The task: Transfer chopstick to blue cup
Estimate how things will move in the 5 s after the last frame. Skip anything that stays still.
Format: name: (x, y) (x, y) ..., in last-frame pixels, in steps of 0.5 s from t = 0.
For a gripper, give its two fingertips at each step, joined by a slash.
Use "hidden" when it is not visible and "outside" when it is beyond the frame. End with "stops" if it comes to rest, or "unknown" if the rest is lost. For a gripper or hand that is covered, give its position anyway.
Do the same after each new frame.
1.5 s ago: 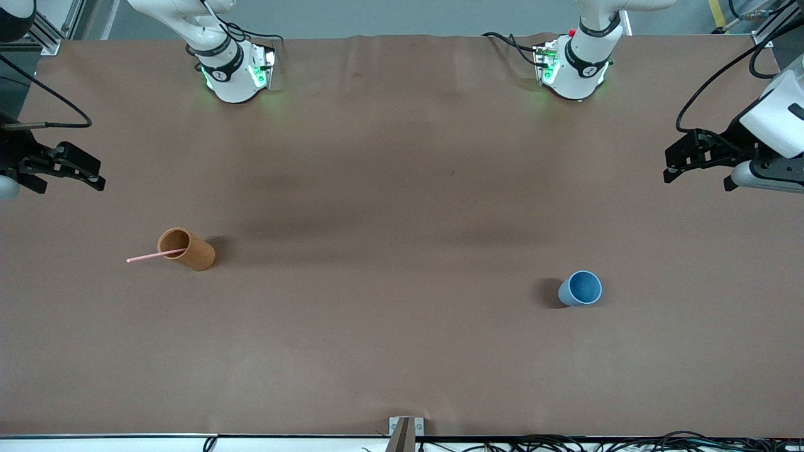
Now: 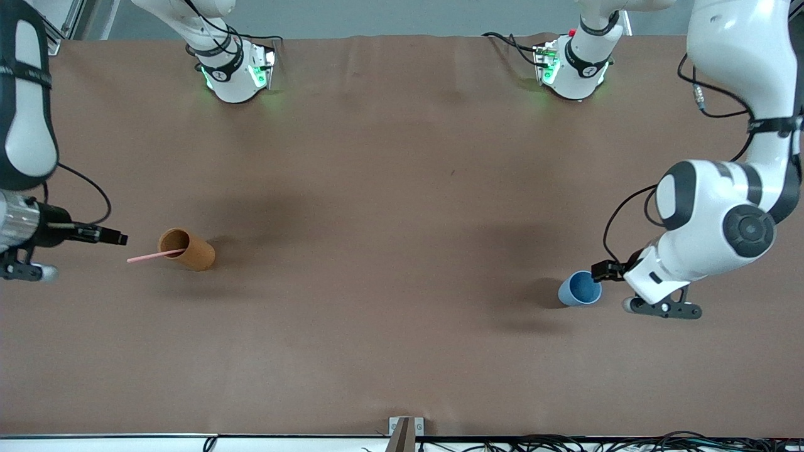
pink chopstick: (162, 254) (162, 254) (162, 254) (161, 254) (160, 255) (127, 227) (133, 179) (232, 175) (333, 180) (421, 192) (436, 201)
blue cup: (580, 289) (579, 291) (578, 294) (551, 284) (479, 254) (423, 232) (430, 232) stops
robot's left gripper: (597, 279)/(637, 283) (581, 291)/(618, 295) (583, 296)/(601, 297) (587, 295)/(589, 295) (497, 256)/(499, 256) (436, 230)/(438, 230) (442, 232)/(444, 232) (433, 235)/(456, 232) (523, 238)/(566, 236) (613, 224)/(661, 230) (647, 180)/(702, 189)
robot's right gripper: (98, 236)/(123, 239) (128, 250)/(145, 252) (130, 257)/(138, 259) (132, 261)/(139, 263) (128, 265)/(131, 266) (83, 231)/(87, 232) (91, 174)/(97, 174) (200, 166)/(205, 165) (310, 165)/(315, 165) (408, 177)/(413, 176) (431, 184)/(436, 184)

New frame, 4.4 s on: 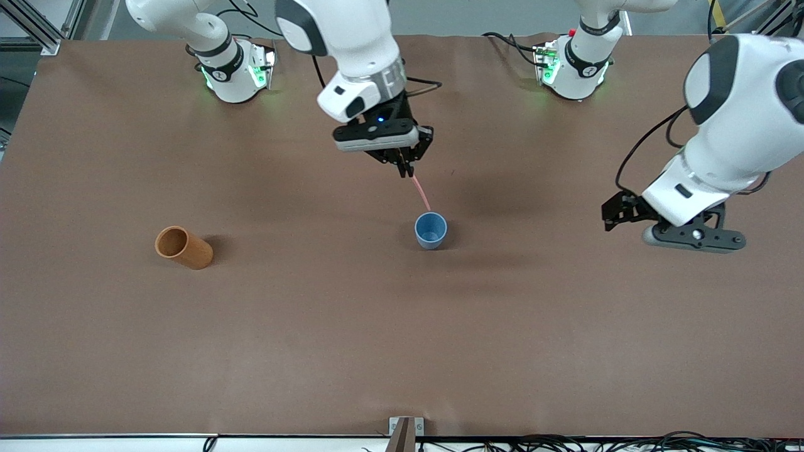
pink chopstick: (420, 191) (434, 200) (428, 210) (421, 218) stops
robot's left gripper: (608, 227)/(656, 233) (646, 184)/(701, 193) (643, 170)/(697, 181) (659, 166)/(714, 175) (654, 166)/(708, 175) (659, 167)/(713, 175) (664, 169)/(719, 177) stops
robot's right gripper: (405, 175)/(410, 174) (430, 183)/(435, 182) (429, 191)/(437, 190) (413, 203)/(434, 201) (337, 208)/(385, 210) (197, 172)/(249, 178) (125, 160)/(175, 167) (43, 162)/(94, 168) (11, 128)/(70, 132) (23, 146)/(79, 150) (33, 157)/(88, 159)

